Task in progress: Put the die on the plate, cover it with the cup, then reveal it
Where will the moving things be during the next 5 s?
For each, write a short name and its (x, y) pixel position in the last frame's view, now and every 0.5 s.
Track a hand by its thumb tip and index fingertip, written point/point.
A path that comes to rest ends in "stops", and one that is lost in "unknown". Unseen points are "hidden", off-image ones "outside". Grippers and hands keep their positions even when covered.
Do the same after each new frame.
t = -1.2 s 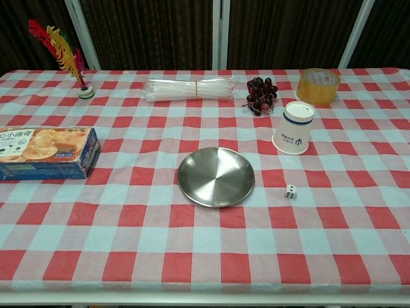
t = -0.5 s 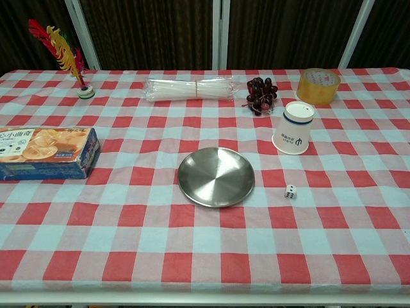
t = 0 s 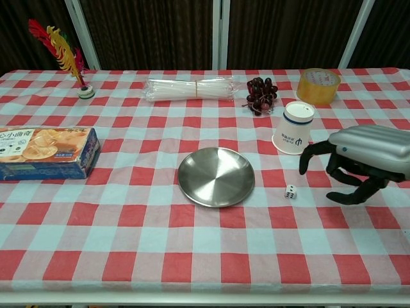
white die: (291, 192) (290, 191) (278, 184) (234, 172) (220, 178) (218, 178) (218, 178) (218, 178) (218, 178) hidden hidden
white paper cup: (293, 129) (293, 129) (293, 129) (293, 129) (293, 129) (293, 129) (291, 127) (275, 129) (221, 148) (212, 163) (213, 166)
five-fingered robot hand: (327, 196)/(302, 173) (298, 197)/(279, 182) (282, 190)/(272, 182) (239, 177)/(226, 166) (263, 144)/(243, 98) (306, 123)/(292, 68) (310, 125)/(303, 87) (286, 128)/(278, 102) (235, 147)/(218, 116) (223, 163)/(206, 134) (226, 166)/(206, 138)

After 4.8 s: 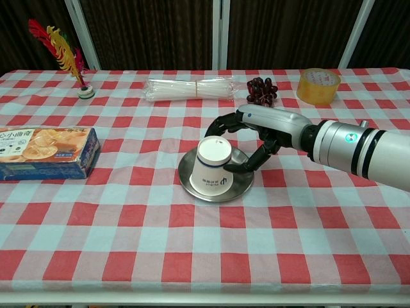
white paper cup: (212, 167) (215, 164) (211, 169) (213, 164) (213, 163) (213, 164) (213, 165) (212, 164) (245, 133) (288, 120) (291, 126)
five-fingered robot hand: (225, 167)/(205, 139) (227, 164)/(208, 136) (224, 169)/(202, 141) (226, 164)/(206, 136) (227, 162)/(207, 134) (226, 164)/(207, 136) (226, 165)/(207, 137) (225, 163)/(206, 135) (257, 133)/(242, 105) (309, 114)/(297, 79) (327, 113)/(314, 64)

